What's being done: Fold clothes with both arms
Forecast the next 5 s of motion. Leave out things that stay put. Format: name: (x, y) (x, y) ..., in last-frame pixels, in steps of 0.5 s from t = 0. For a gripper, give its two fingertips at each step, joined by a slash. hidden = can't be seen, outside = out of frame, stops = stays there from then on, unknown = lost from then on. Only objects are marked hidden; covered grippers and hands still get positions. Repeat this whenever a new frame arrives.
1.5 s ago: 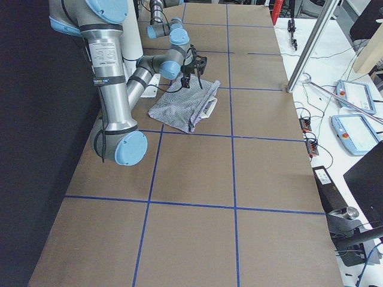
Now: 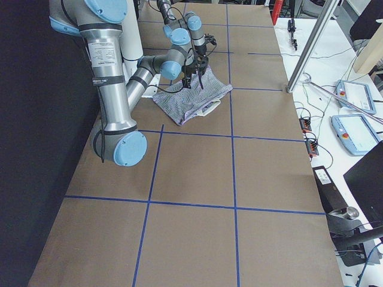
striped shirt: (193, 96) (203, 93) (213, 90) (219, 88) stops
robot's left gripper: (204, 68)/(204, 68) (225, 69)/(225, 69) (243, 71)/(243, 71) (251, 71)/(251, 72) (253, 60)/(256, 65) (245, 52)/(247, 58) (236, 44)/(237, 50) stops
robot's right gripper: (194, 74)/(190, 88) (195, 76)/(191, 90) (196, 78)/(191, 91) (197, 78)/(192, 91) (200, 78)/(196, 91) (205, 84)/(203, 96) (205, 85)/(203, 94) (197, 90)/(196, 97) (194, 94)/(194, 101) (194, 96)/(193, 103) (195, 98)/(194, 104)

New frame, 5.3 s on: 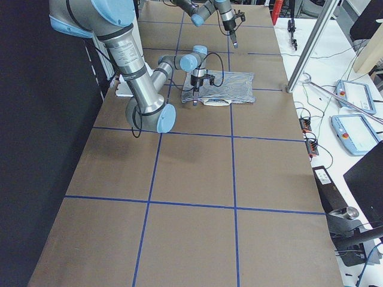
robot's left gripper: (234, 44)/(235, 50) (234, 45)/(235, 50) (234, 45)/(235, 50) (234, 45)/(235, 50) (234, 45)/(235, 50) (234, 45)/(235, 50) (235, 45)/(235, 50) (235, 45)/(236, 50) (234, 45)/(235, 50) (222, 48)/(225, 52) (198, 58)/(203, 64)
robot's right gripper: (195, 99)/(195, 106) (195, 99)/(195, 105) (206, 92)/(207, 99) (216, 92)/(217, 98) (214, 96)/(216, 102) (214, 97)/(215, 103) (215, 99)/(217, 105) (217, 106)/(219, 111) (225, 90)/(228, 97) (219, 77)/(221, 86) (214, 76)/(215, 86)

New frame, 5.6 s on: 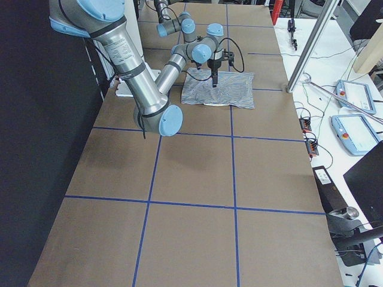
robot's right gripper: (213, 77)/(214, 87) (213, 77)/(214, 87) (213, 77)/(214, 87) (213, 77)/(214, 87) (213, 78)/(214, 88) (207, 74)/(203, 84) (201, 75)/(191, 82) (197, 84)/(186, 89) (194, 86)/(182, 91) (193, 88)/(181, 92) (191, 90)/(180, 94)

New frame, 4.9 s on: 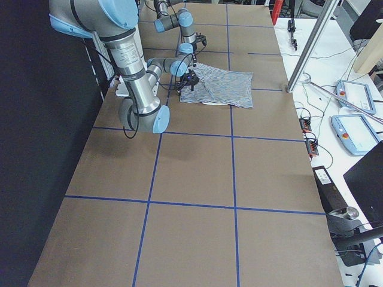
robot's left gripper: (194, 67)/(194, 67) (194, 67)/(194, 67) (194, 67)/(194, 68) (194, 67)/(194, 68) (194, 67)/(194, 68) (193, 68)/(194, 68) (183, 70)/(183, 70) (175, 68)/(176, 68) (184, 65)/(184, 65) (189, 63)/(189, 63) (196, 66)/(196, 66)
robot's right gripper: (192, 90)/(180, 94) (192, 91)/(181, 94) (191, 92)/(183, 94) (190, 92)/(184, 93) (187, 93)/(186, 93) (187, 91)/(186, 91) (184, 87)/(183, 88) (179, 86)/(178, 87) (186, 82)/(185, 82) (201, 82)/(200, 83) (210, 83)/(209, 84)

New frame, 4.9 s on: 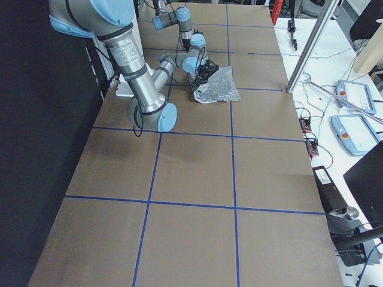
robot's left gripper: (193, 66)/(193, 66) (218, 63)/(219, 64) (233, 52)/(237, 57) (233, 48)/(237, 54) (243, 24)/(244, 31) (242, 2)/(239, 9) outside/(227, 1) outside/(223, 2) outside/(218, 3) outside/(215, 2) outside/(214, 2)
robot's right gripper: (207, 83)/(207, 84) (226, 84)/(225, 85) (250, 84)/(243, 92) (259, 83)/(252, 93) (263, 106)/(262, 118) (246, 156)/(252, 175) (214, 176)/(219, 198) (209, 180)/(213, 202) stops

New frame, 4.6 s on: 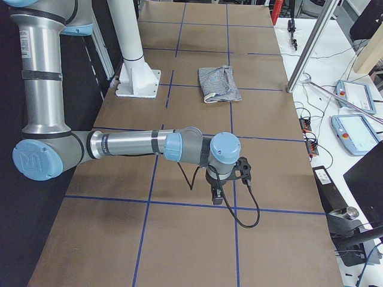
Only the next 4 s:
robot's right gripper: (211, 177)/(214, 199) (211, 180)/(213, 202) (211, 185)/(211, 207) (213, 187)/(212, 209) (215, 186)/(215, 208) stops

